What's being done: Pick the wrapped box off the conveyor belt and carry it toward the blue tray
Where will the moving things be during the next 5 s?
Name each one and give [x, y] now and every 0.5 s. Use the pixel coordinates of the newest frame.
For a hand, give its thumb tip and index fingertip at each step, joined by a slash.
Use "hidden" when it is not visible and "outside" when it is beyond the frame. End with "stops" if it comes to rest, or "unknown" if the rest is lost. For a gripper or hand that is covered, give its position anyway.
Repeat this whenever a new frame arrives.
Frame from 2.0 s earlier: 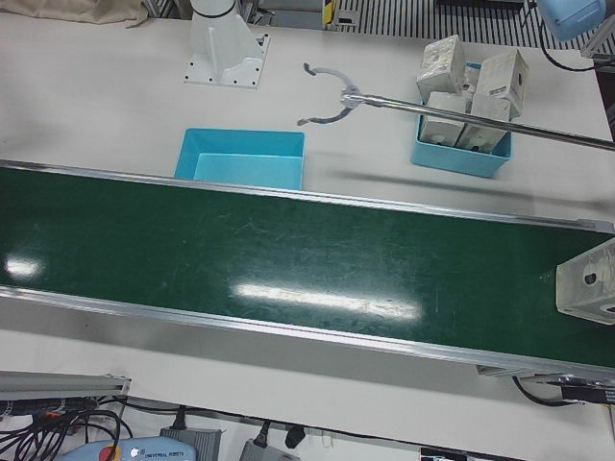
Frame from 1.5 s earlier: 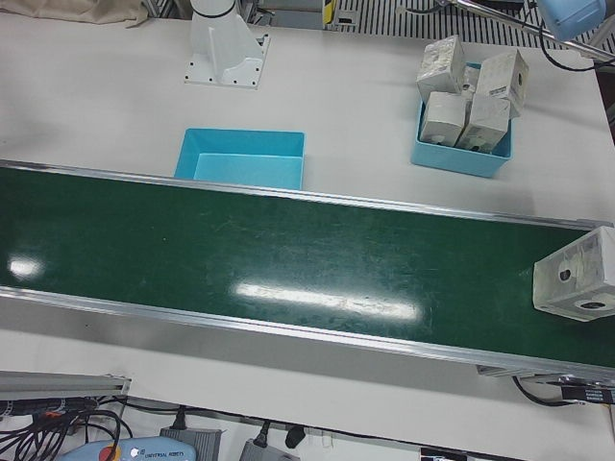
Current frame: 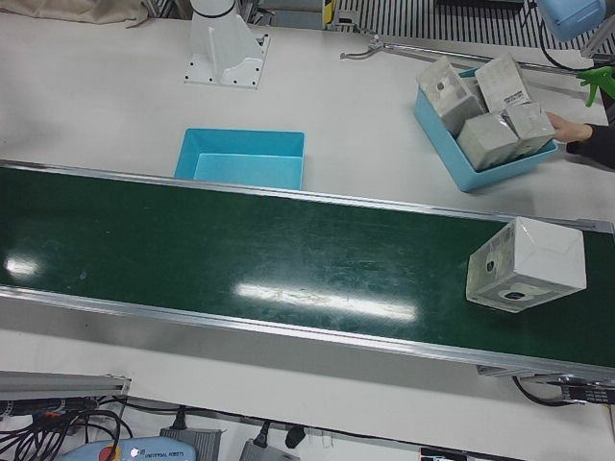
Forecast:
large wrapped white box: [526, 264] [501, 261] [476, 258] [451, 256] [428, 253] [404, 250] [379, 247] [355, 245] [330, 242] [304, 239] [279, 236]
blue plastic tray: [484, 132] [499, 129] [514, 127] [528, 125] [526, 111] [523, 101] [524, 99] [519, 100] [505, 103] [492, 107] [484, 109]
reacher tool with green handle: [482, 63] [482, 63] [482, 63] [482, 63] [482, 63] [482, 63] [482, 63] [497, 57] [527, 44] [558, 31] [572, 47]
small wrapped white carton: [450, 94] [470, 119] [491, 144] [512, 169] [511, 178] [508, 185] [503, 188] [499, 192] [497, 196] [495, 200] [494, 203]
small wrapped white carton: [504, 89] [524, 109] [543, 129] [562, 149] [554, 148] [548, 149] [550, 158] [550, 165] [549, 170] [548, 175] [548, 178]
small wrapped white carton: [488, 142] [516, 161] [544, 179] [572, 198] [573, 200] stops
small wrapped white carton: [527, 131] [551, 147] [575, 163] [599, 179] [602, 180] [603, 180] [606, 183] [608, 185] stops
small wrapped white carton: [476, 99] [490, 133] [504, 167] [518, 201] [523, 207] [526, 209] [526, 209] [526, 209] hidden hidden hidden
human hand: [547, 113]/[552, 133] [563, 103]/[570, 120] [579, 93]/[589, 108] [595, 83]/[608, 96] [595, 69]/[606, 84] [594, 59]/[604, 74] [593, 58]/[604, 72] [592, 57]/[603, 71] outside outside outside

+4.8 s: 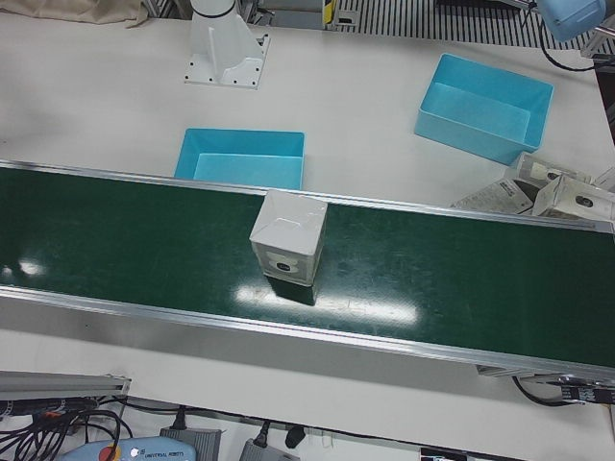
large wrapped white box: [289, 237] [264, 235] [241, 232] [219, 229] [197, 226] [175, 224] [154, 222] [132, 219] [109, 217] [88, 214] [67, 211]
blue plastic tray: [484, 109] [483, 109] [443, 104] [380, 102] [317, 104] [275, 106] [259, 104] stops
reacher tool with green handle: [577, 23] [565, 83] [535, 96] [488, 97] [432, 98] [387, 100] [370, 103] [406, 94] [442, 84] [463, 79] [463, 79]
human hand: outside outside outside [603, 86]/[587, 109] [570, 86]/[555, 108] [520, 89]/[508, 111] [504, 103]/[496, 122] outside outside outside outside
five-fingered robot hand: outside outside outside outside outside outside outside outside outside [24, 138]/[7, 232] [37, 144]/[22, 246]

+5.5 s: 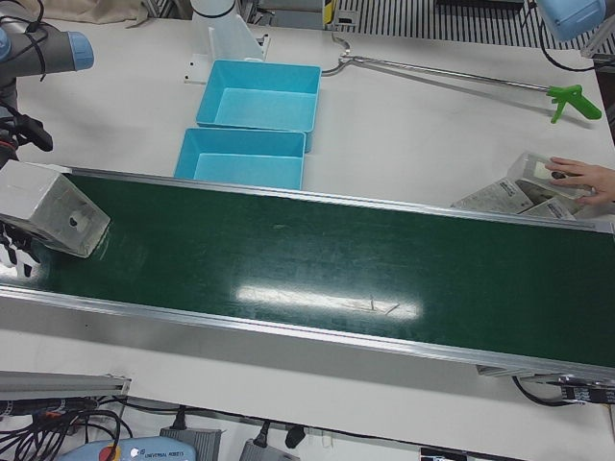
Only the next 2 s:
large wrapped white box: [46, 208] [56, 164] [66, 121] [84, 85] [148, 105]
small wrapped white carton: [494, 203] [492, 202] [491, 201] [492, 200] [514, 192]
small wrapped white carton: [549, 212] [560, 213] [572, 214] [583, 215] [586, 214]
human hand: [576, 200]/[551, 181] [586, 201]/[572, 188] [597, 202]/[594, 194] [602, 203]/[606, 198] [568, 199]/[556, 183]
five-fingered robot hand: [50, 149]/[38, 261] [55, 114]/[57, 219] [61, 80]/[76, 177] [74, 51]/[99, 140] [133, 61]/[144, 142]

